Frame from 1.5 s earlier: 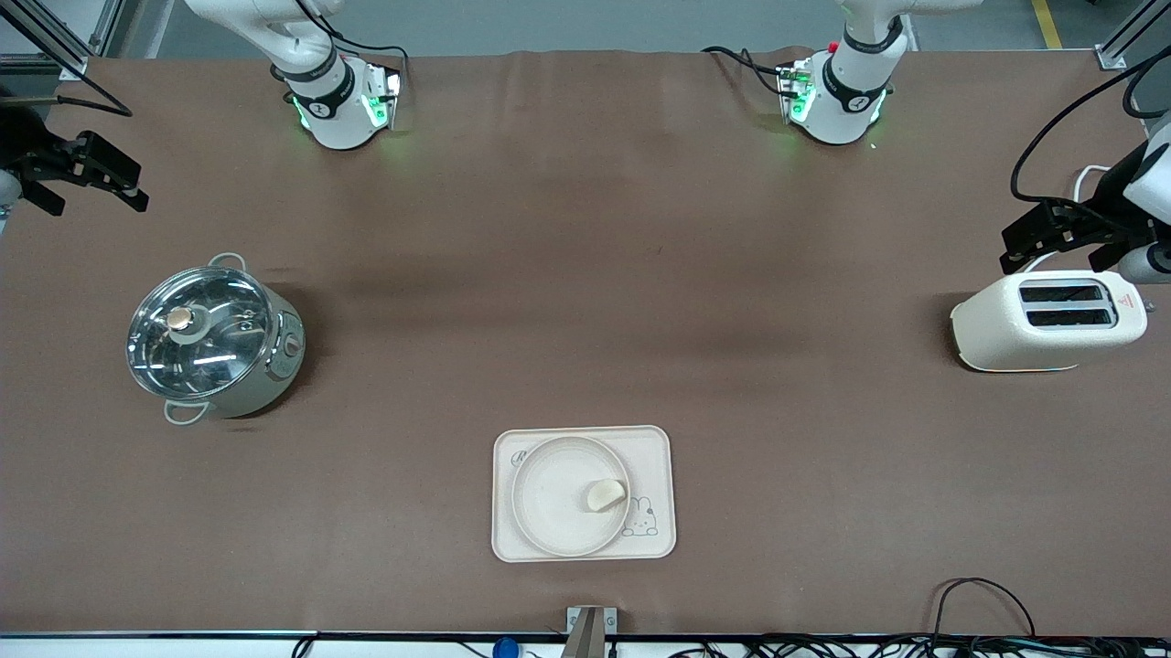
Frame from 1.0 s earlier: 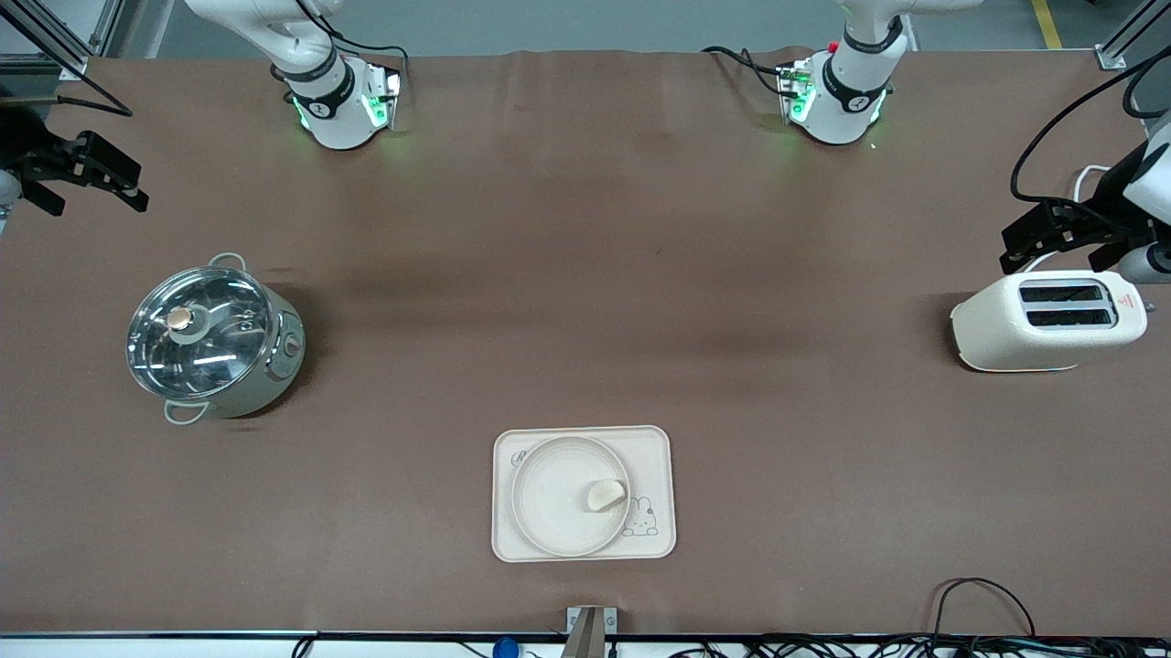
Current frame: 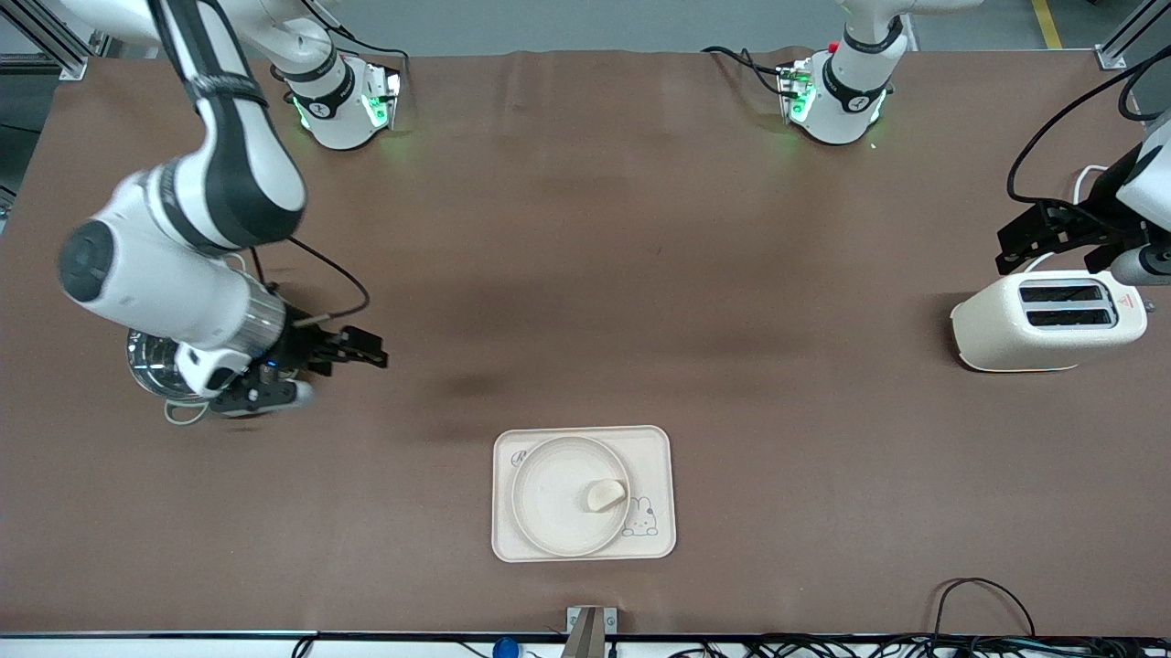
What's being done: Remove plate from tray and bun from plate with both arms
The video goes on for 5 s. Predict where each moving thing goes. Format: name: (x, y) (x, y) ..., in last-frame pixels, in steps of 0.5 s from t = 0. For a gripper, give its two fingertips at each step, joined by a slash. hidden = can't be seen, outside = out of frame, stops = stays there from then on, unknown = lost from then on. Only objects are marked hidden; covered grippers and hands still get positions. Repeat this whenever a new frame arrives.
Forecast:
round cream plate: (571, 495) (571, 495) (571, 495) (571, 495) (569, 495) (567, 495) (566, 495) (583, 459) (589, 383) (580, 355) (580, 355)
small white bun: (606, 495) (606, 495) (606, 495) (606, 495) (604, 495) (602, 494) (600, 492) (616, 454) (621, 374) (609, 345) (609, 345)
robot's left gripper: (1004, 268)/(1085, 266) (1006, 268)/(1087, 266) (1006, 267)/(1088, 267) (1006, 267)/(1088, 268) (1006, 267)/(1088, 268) (1006, 267)/(1088, 268) (1006, 267)/(1088, 268) (1006, 267)/(1088, 268) (1006, 267)/(1088, 268) (1004, 265)/(1086, 266) (867, 269)/(936, 276)
robot's right gripper: (335, 370)/(387, 363) (440, 408)/(490, 409) (490, 442)/(534, 451) (509, 462)/(545, 472) (507, 478)/(526, 483) (506, 481)/(517, 484) (512, 486)/(514, 486) (529, 454)/(531, 454) (533, 374)/(535, 374) (524, 354)/(534, 354) (490, 344)/(532, 345)

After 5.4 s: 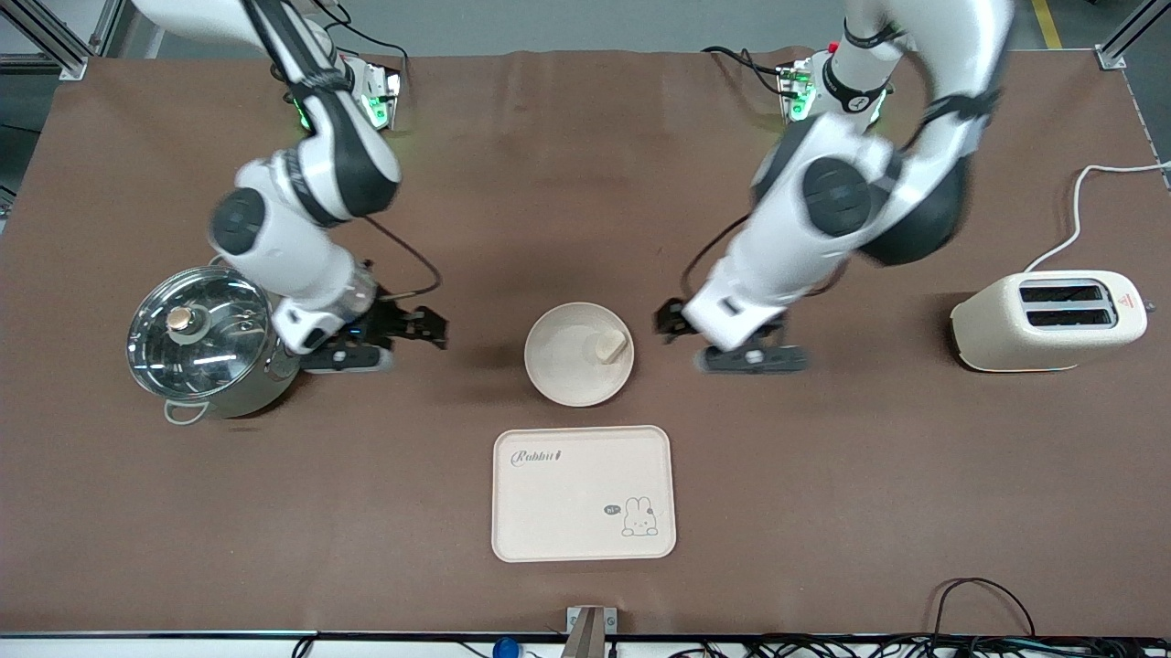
small white bun: (609, 345) hidden hidden hidden hidden hidden hidden hidden (794, 393) stops
robot's left gripper: (665, 339)/(725, 341) (567, 374)/(618, 375) (563, 365)/(612, 368) (570, 353)/(616, 355) (583, 352)/(606, 353) (616, 360)/(621, 360) (770, 391)/(776, 391) (785, 395)/(789, 396) (776, 396)/(812, 400) (772, 395)/(819, 401) (805, 415)/(858, 422)
robot's right gripper: (386, 346)/(437, 343) (198, 270)/(262, 267) (31, 209)/(108, 208) (13, 211)/(94, 209) (23, 219)/(104, 216) (23, 218)/(104, 216) (21, 218)/(102, 216) (22, 218)/(103, 215) (24, 218)/(105, 215) (34, 217)/(115, 214) (37, 216)/(118, 212)

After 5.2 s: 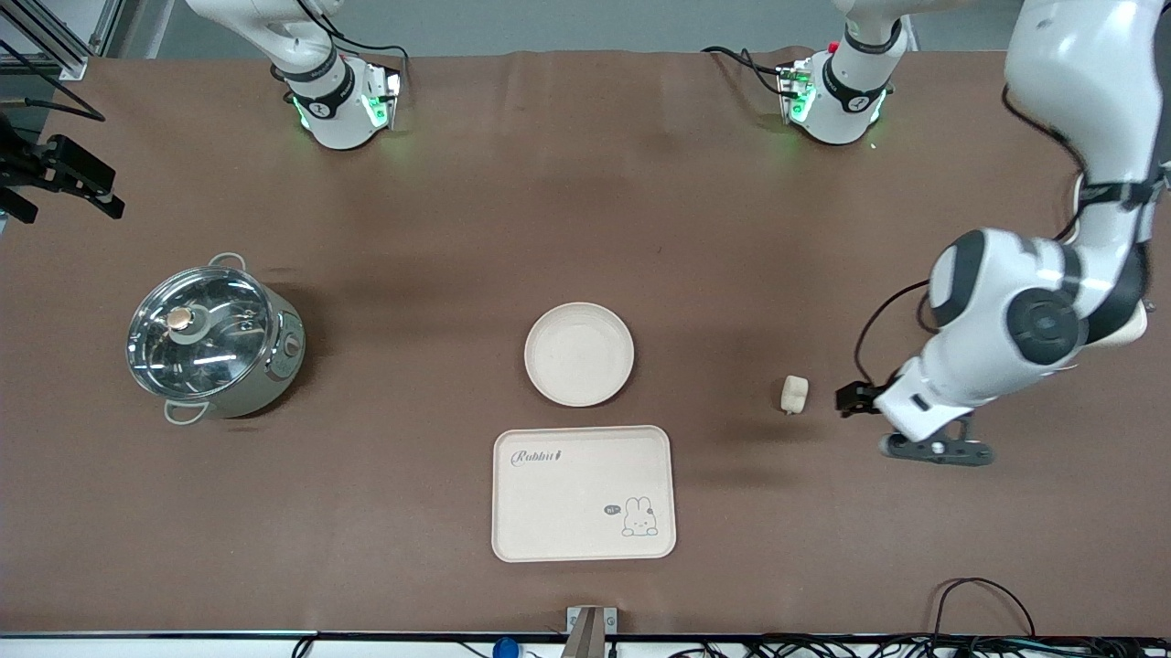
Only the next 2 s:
robot's left gripper: (845, 413)/(904, 419) (937, 345)/(1015, 348) (991, 260)/(1081, 260) stops

